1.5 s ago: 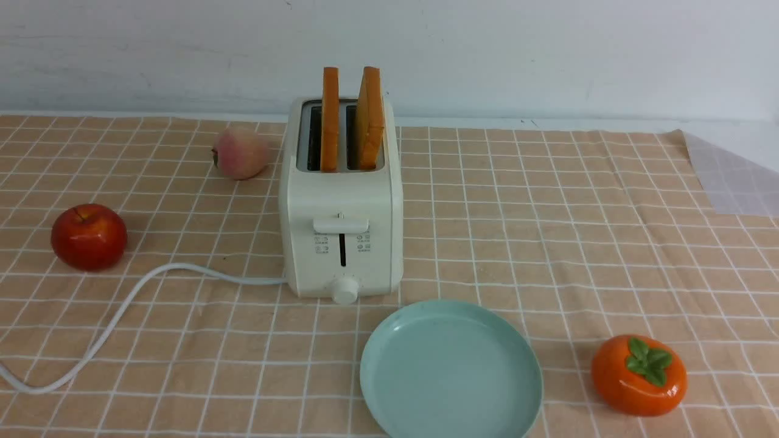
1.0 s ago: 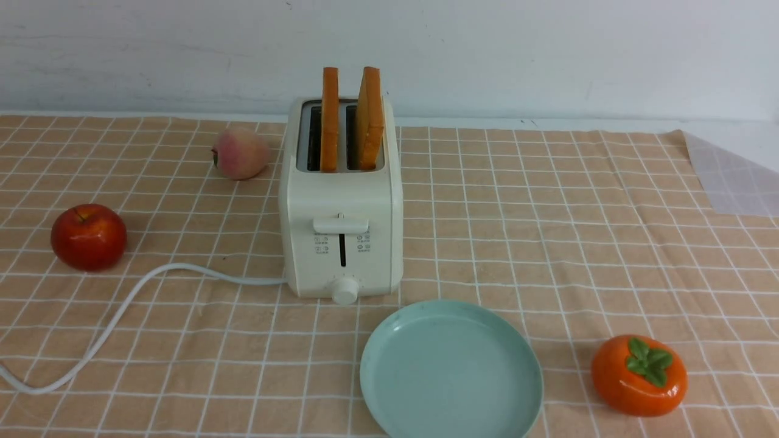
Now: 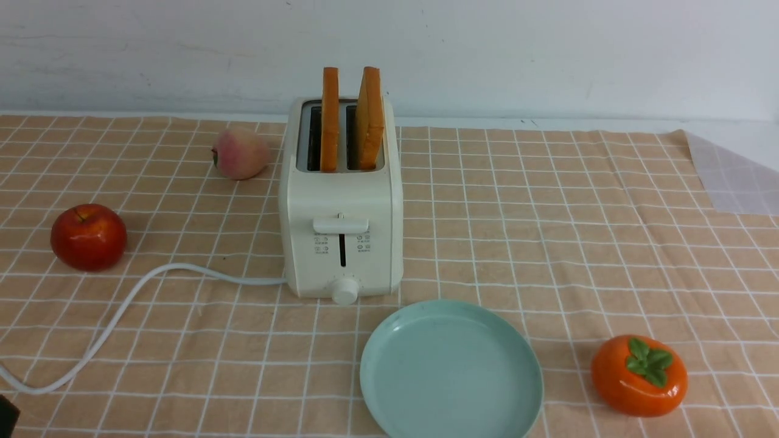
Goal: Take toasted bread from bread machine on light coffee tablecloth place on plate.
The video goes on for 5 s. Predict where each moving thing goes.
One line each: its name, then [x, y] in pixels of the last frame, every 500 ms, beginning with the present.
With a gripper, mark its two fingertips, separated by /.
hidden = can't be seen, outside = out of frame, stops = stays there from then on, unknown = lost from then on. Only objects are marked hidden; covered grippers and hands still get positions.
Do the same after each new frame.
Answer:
robot's left gripper: outside/[9, 412] outside outside outside outside outside outside/[9, 282] [25, 317]/[55, 304] [105, 266]/[135, 257] [129, 264]/[160, 260] [128, 276]/[159, 272]
robot's right gripper: outside outside outside outside outside outside outside [552, 223]/[572, 227] [454, 85]/[470, 88] [366, 81]/[410, 78] [367, 134]/[385, 132]

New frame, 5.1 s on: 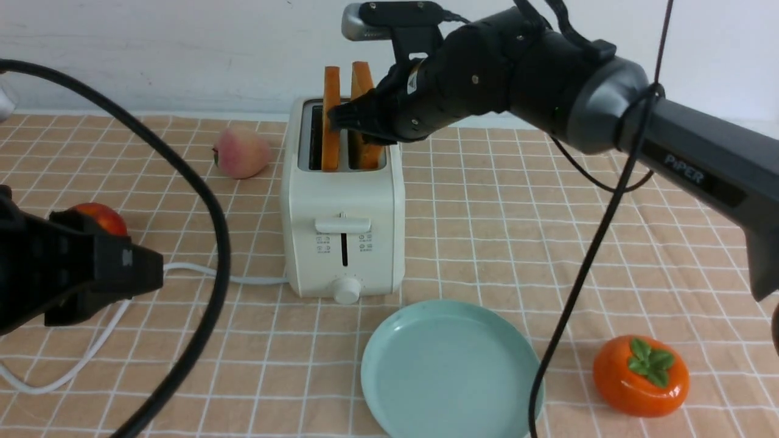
toasted bread slice: [366, 116] [482, 124] [598, 133] [467, 319] [470, 360] [465, 366] [465, 366] [465, 366] [465, 366] [469, 365] [478, 364]
toasted bread slice: [330, 119] [330, 119] [330, 119] [330, 119] [330, 119] [330, 119] [330, 119] [320, 112] [347, 151] [395, 242] [426, 349]
robot's left gripper: [128, 276]/[159, 272] [129, 282]/[160, 278] [129, 290]/[160, 286] [128, 291]/[160, 288] [131, 278]/[162, 274] [234, 157]/[293, 152] [308, 116]/[366, 116] [321, 123]/[340, 125] outside [398, 312]/[408, 308] [401, 351]/[410, 347]
robot's right gripper: [371, 127]/[380, 125] outside [611, 115]/[624, 113] [461, 332]/[470, 333] [472, 288]/[525, 285] [480, 182]/[528, 163] [579, 172]/[636, 149] [581, 175]/[638, 152] [594, 173]/[652, 147] [597, 172]/[646, 151] [590, 179]/[632, 162]

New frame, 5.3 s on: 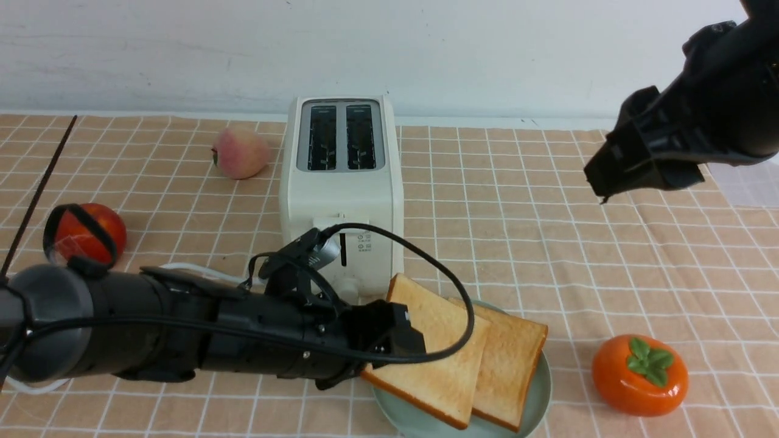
robot's left gripper: [393, 360]/[426, 346] [317, 321]/[372, 327] [374, 325]/[374, 325] [202, 366]/[202, 366] outside outside outside outside outside outside outside
robot's right gripper: [591, 183]/[632, 165] [591, 188]/[633, 171] [595, 186]/[632, 171] [645, 248]/[678, 235] outside outside outside stops

